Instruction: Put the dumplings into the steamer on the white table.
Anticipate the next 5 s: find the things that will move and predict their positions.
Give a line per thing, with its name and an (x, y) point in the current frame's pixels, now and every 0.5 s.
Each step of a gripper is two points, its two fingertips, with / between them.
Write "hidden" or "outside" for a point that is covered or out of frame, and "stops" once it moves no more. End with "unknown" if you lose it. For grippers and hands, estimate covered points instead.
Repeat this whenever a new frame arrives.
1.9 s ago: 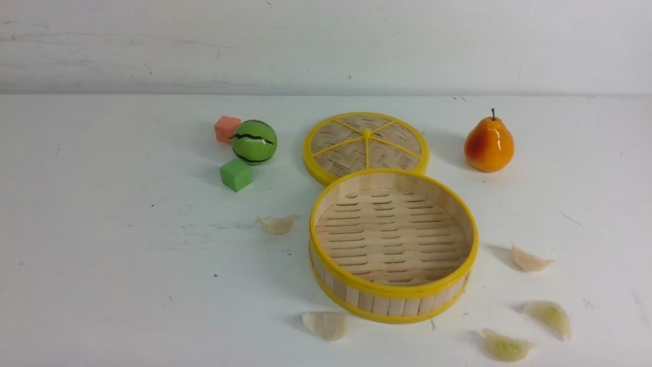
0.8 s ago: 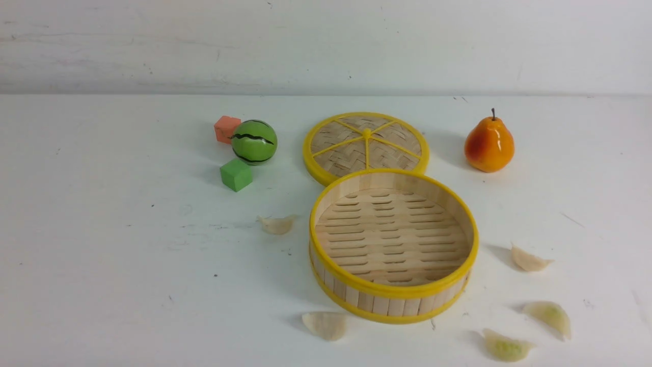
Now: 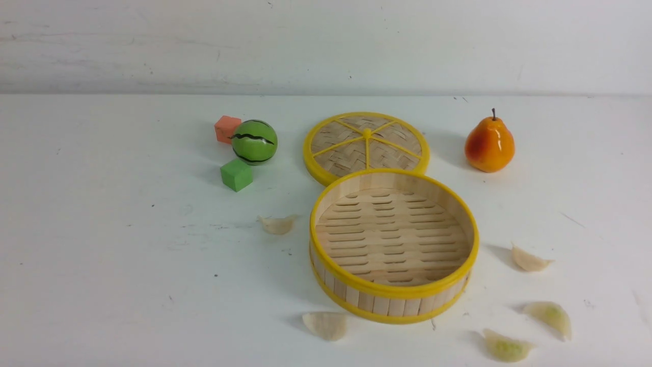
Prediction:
pale white dumpling: (277, 224) (277, 224) (277, 224) (277, 224) (277, 224) (277, 224) (277, 224) (277, 224) (276, 223) (307, 170) hidden
robot's left gripper: outside outside outside outside (19, 297)/(19, 297) (168, 199)/(212, 205) (241, 201)/(284, 200) (256, 231)/(293, 224) (265, 229)/(289, 223) (296, 172)/(323, 171) (424, 200)/(450, 204)
robot's right gripper: outside outside outside outside (598, 305)/(598, 305) (588, 310)/(589, 309) (587, 305)/(588, 304) (597, 301)/(599, 299) (597, 301)/(600, 299) (597, 303)/(601, 300) outside

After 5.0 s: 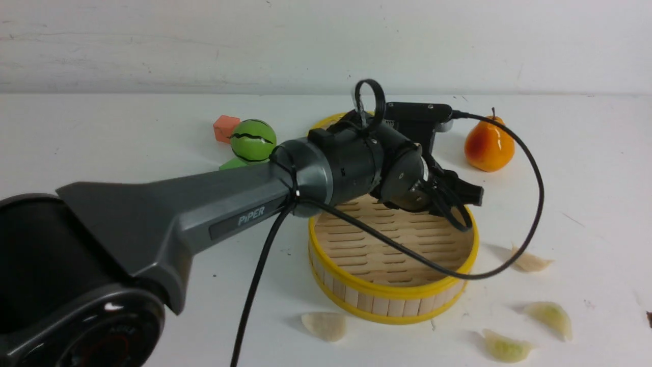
pale white dumpling: (325, 325) (325, 325) (325, 325) (325, 325) (325, 325) hidden hidden (367, 210) (357, 214) stops
robot's left gripper: (424, 200)/(450, 204) (382, 212)/(421, 218) (335, 155)/(388, 173) (260, 315)/(304, 352) (324, 301)/(355, 338) (329, 331)/(347, 351) (343, 239)/(364, 249) (354, 224)/(374, 226) (339, 219)/(379, 221) (312, 38)/(349, 41) (125, 261)/(125, 262)
robot's right gripper: outside outside outside outside outside outside outside outside outside (600, 307)/(608, 299) (537, 316)/(537, 316)

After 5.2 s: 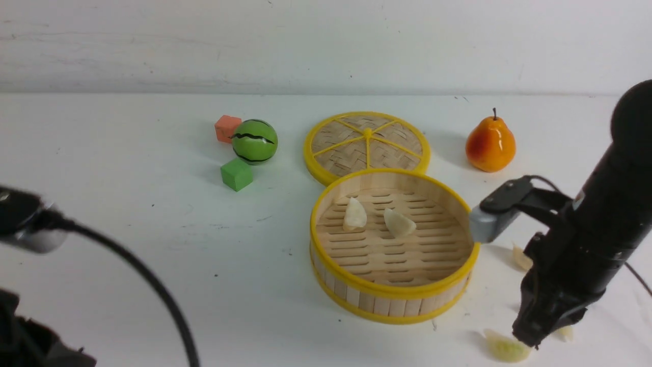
pale green dumpling: (506, 347) (509, 338) (512, 330) (405, 224) (368, 256) (364, 253) stops
pale green dumpling: (550, 318) (550, 318) (550, 318) (550, 318) (550, 318) (550, 318) (550, 318) (552, 319) (561, 326) (459, 265) (403, 262)
robot's left gripper: (80, 363)/(81, 363) outside outside (53, 351)/(53, 351) (57, 363)/(58, 363) (58, 363)/(59, 363) (61, 359)/(62, 359) (62, 353)/(64, 353) (64, 348)/(67, 349) (67, 343)/(70, 344) (63, 348)/(67, 350)
robot's right gripper: (524, 335)/(525, 334) (503, 347)/(509, 311) (516, 341)/(518, 324) (392, 224)/(405, 213) (355, 257)/(373, 247) (380, 237)/(411, 213) (541, 252)/(573, 235) (539, 327)/(569, 309) (547, 324)/(560, 315) (439, 210)/(454, 201) (388, 262)/(407, 252)

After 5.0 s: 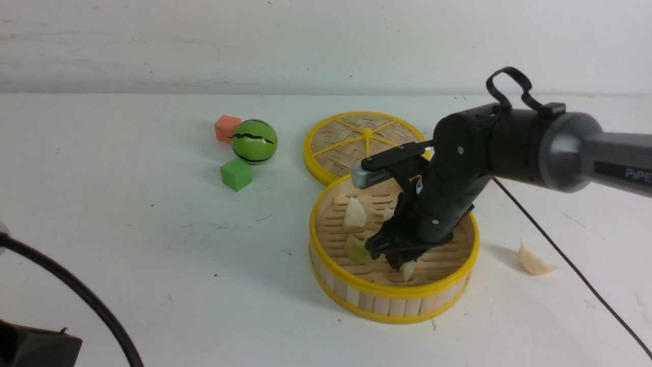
pale pinkish dumpling: (534, 261) (534, 261) (534, 261) (532, 262) (511, 218) (463, 218) (430, 247) (427, 253) stops
robot's left gripper: (63, 348)/(67, 350) (63, 349)/(67, 350) (68, 345)/(72, 347) (72, 348)/(77, 351) (77, 354)/(83, 357) (77, 348)/(84, 351) (70, 356)/(79, 361) outside outside outside outside
robot's right gripper: (392, 261)/(408, 253) (410, 231)/(444, 209) (525, 212)/(560, 198) (503, 272)/(527, 254) (525, 251)/(539, 242) (421, 216)/(435, 207) (409, 251)/(431, 241) (439, 187)/(459, 178) (468, 114)/(468, 114) (588, 118)/(589, 117) (584, 158)/(586, 157)

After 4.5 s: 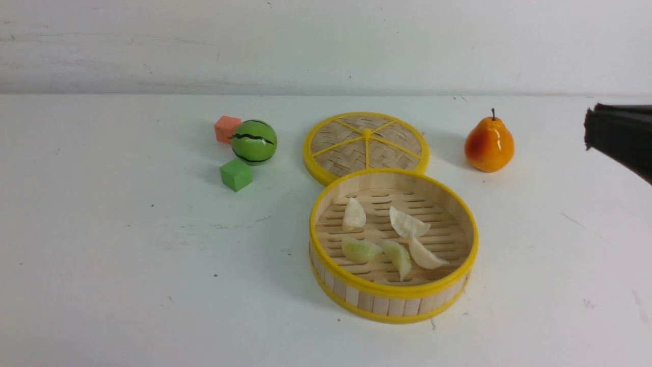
robot's right gripper: (592, 123)/(593, 122) (586, 156)/(588, 155) outside outside outside stops

